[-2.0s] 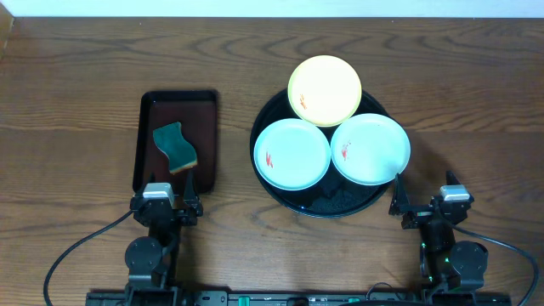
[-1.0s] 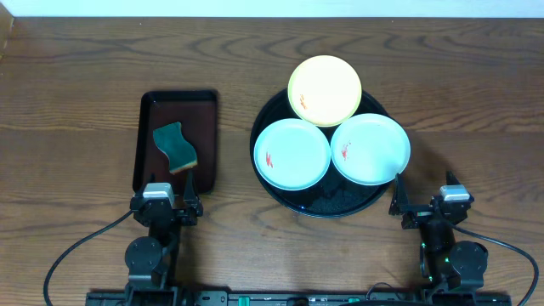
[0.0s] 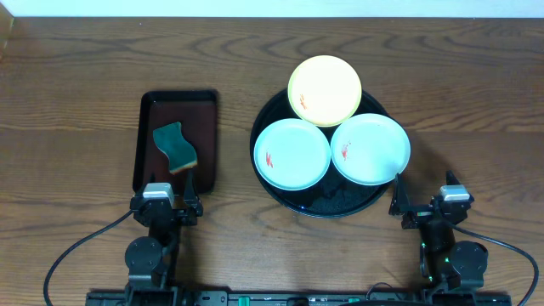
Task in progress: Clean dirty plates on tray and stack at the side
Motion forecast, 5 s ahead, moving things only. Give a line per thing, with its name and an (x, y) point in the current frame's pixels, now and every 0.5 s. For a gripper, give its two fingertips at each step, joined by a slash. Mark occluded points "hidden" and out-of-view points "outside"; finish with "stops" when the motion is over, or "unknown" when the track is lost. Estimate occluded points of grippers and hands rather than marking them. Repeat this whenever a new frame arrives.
robot's left gripper: (154, 176)/(189, 174) (154, 176)/(189, 174) (154, 176)/(189, 174) (154, 176)/(189, 174) (154, 176)/(189, 174) (176, 161)/(212, 174) (158, 126)/(197, 132) (144, 122)/(178, 113) (148, 147)/(174, 129) (158, 152)/(183, 135) (164, 160)/(188, 145)

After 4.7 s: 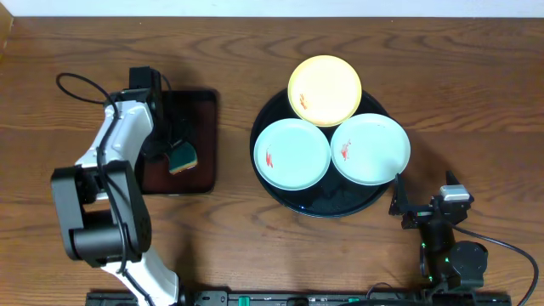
green and yellow sponge: (175, 147) (175, 147) (174, 145) (173, 143) (164, 123) (164, 124) (172, 135) (170, 129) (168, 122) (176, 145) (177, 136)
robot's left gripper: (162, 156)/(187, 139) (164, 158)/(187, 144) (165, 159)/(187, 147) (173, 153)/(176, 151) (158, 120)/(161, 118) (167, 130)/(169, 128) (162, 126)/(165, 124) (173, 146)/(176, 145) (163, 112)/(166, 111) (172, 145)/(175, 143) (166, 128)/(169, 126)

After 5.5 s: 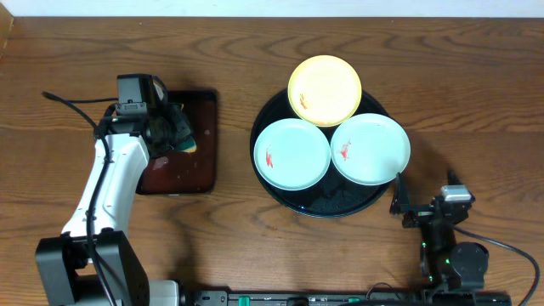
green and yellow sponge: (178, 128) (190, 114) (232, 113) (274, 134) (286, 145) (286, 145) (286, 145) (289, 146) (294, 149) (296, 150) (292, 154)
robot's left gripper: (180, 131)/(183, 130) (193, 115)/(197, 114) (233, 114)/(237, 113) (279, 136)/(282, 135) (289, 146)/(291, 145) (289, 146)/(291, 145) (289, 146)/(291, 145) (292, 146)/(295, 145) (290, 152)/(308, 148) (292, 150)/(303, 148) (288, 156)/(291, 156)
robot's right gripper: (400, 173)/(448, 170) (404, 156)/(460, 142) (364, 75)/(394, 61) (342, 98)/(362, 100) (325, 116)/(336, 117) (318, 130)/(326, 130) (318, 135)/(326, 133) stops

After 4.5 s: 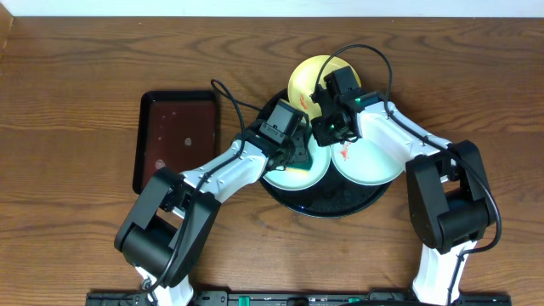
green and yellow sponge: (296, 150) (292, 154) (283, 151) (268, 141) (269, 135) (275, 150) (256, 137) (210, 133) (160, 134) (167, 135) (173, 136)
light teal plate: (293, 154) (293, 154) (290, 152) (285, 148) (285, 150) (286, 150) (284, 151) (282, 145) (285, 129) (295, 106) (291, 105)
light teal plate: (371, 149) (370, 150) (366, 155) (361, 164) stops
yellow plate: (325, 91) (325, 91) (328, 92) (335, 95) (332, 94) stops
robot's left gripper: (292, 150)/(303, 148) (288, 156)/(291, 156) (268, 152)/(271, 152) (246, 142)/(250, 142) (269, 132)/(273, 131) (267, 150)/(271, 149) (238, 143)/(242, 142) (201, 121)/(205, 119) (143, 137)/(146, 134) (162, 135)/(165, 133) (166, 138)/(169, 136)
robot's right gripper: (317, 136)/(322, 135) (318, 136)/(322, 135) (321, 138)/(321, 138) (319, 140)/(319, 140) (319, 140)/(319, 140) (320, 140)/(320, 140) (317, 141)/(317, 141) (313, 132)/(313, 132) (314, 111)/(314, 111) (330, 85)/(330, 85) (300, 89)/(300, 89)

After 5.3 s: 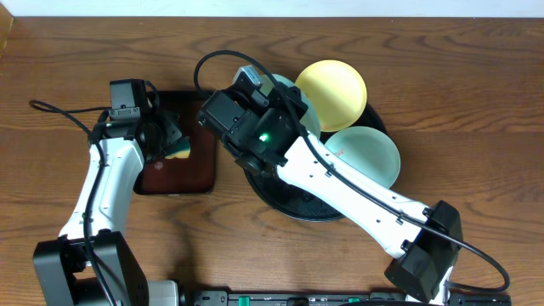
light teal plate: (288, 108) (288, 107) (290, 104) (295, 106) (316, 85) (419, 69) (427, 104) (427, 112) stops
robot's right gripper: (296, 90)/(296, 90) (300, 89)/(300, 89) (306, 88)/(306, 88) (323, 83)/(323, 83) (346, 76)/(346, 76) (465, 77)/(465, 77) (463, 114)/(471, 121) (397, 96)/(412, 103) (345, 88)/(371, 90) (353, 86)/(377, 87) (359, 93)/(363, 93)

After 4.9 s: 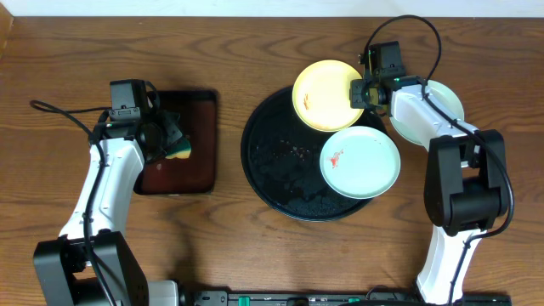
green and yellow sponge: (173, 136) (173, 136) (173, 135) (183, 131) (199, 127) (217, 120) (252, 117) (275, 128) (278, 129) (271, 127) (268, 119)
yellow plate: (330, 95) (314, 102) (301, 123) (292, 133) (286, 133) (285, 134) (287, 133) stops
robot's left gripper: (167, 138)/(171, 136) (167, 138)/(170, 135) (167, 137)/(170, 134) (178, 132)/(181, 130) (196, 127)/(199, 125) (212, 121)/(215, 120) (256, 118)/(259, 116) (269, 126)/(273, 124) (279, 127)/(282, 125) (260, 133)/(263, 131) (242, 112)/(245, 110)
robot's right gripper: (357, 93)/(366, 93) (348, 97)/(348, 97) (322, 124)/(322, 124) (327, 125)/(327, 125) (318, 123)/(318, 123) (320, 127)/(320, 127) (323, 127)/(323, 127) stops

